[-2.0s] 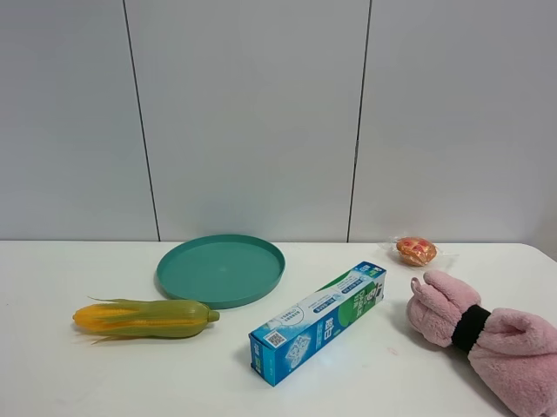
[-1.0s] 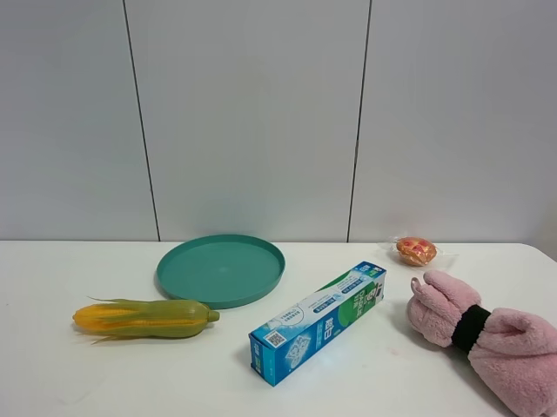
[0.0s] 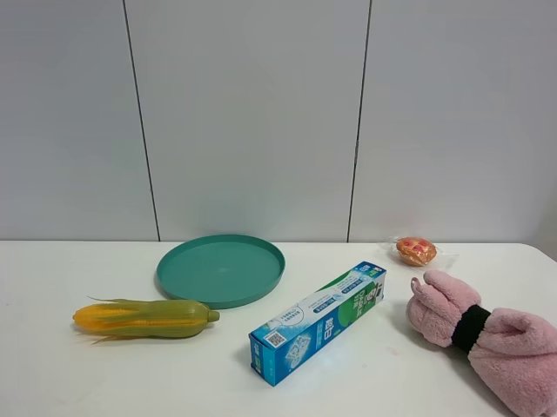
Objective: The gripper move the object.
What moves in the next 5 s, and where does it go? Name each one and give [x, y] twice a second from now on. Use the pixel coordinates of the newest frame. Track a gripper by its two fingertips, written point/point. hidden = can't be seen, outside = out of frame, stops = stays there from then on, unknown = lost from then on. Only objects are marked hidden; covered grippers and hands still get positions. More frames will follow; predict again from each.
plastic-wrapped fruit tart: [416, 251] [416, 251] [416, 251] [416, 251] [416, 251] [416, 251] [416, 251] [416, 251] [415, 250] [413, 237] [338, 210]
black robot gripper: outside outside outside [375, 139]/[446, 144] [386, 199]/[454, 197] [396, 230]/[459, 232] [390, 239]/[449, 244] [388, 247]/[442, 254] [393, 253]/[434, 258] [392, 241]/[431, 244] [315, 216]/[356, 213]

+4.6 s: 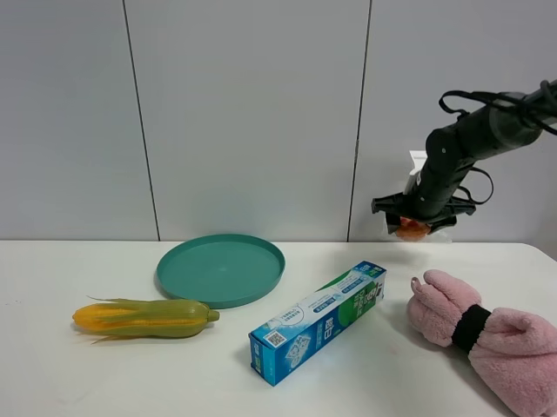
plastic-wrapped fruit tart: [412, 228] [319, 205] [226, 183] [212, 238] [210, 266] stops
black robot gripper: [390, 233]/[429, 234] [297, 212]/[338, 208] [204, 192]/[246, 182] [190, 248]/[231, 237] [188, 279]/[232, 265] [183, 262]/[237, 245] [175, 160]/[237, 145] outside outside outside outside

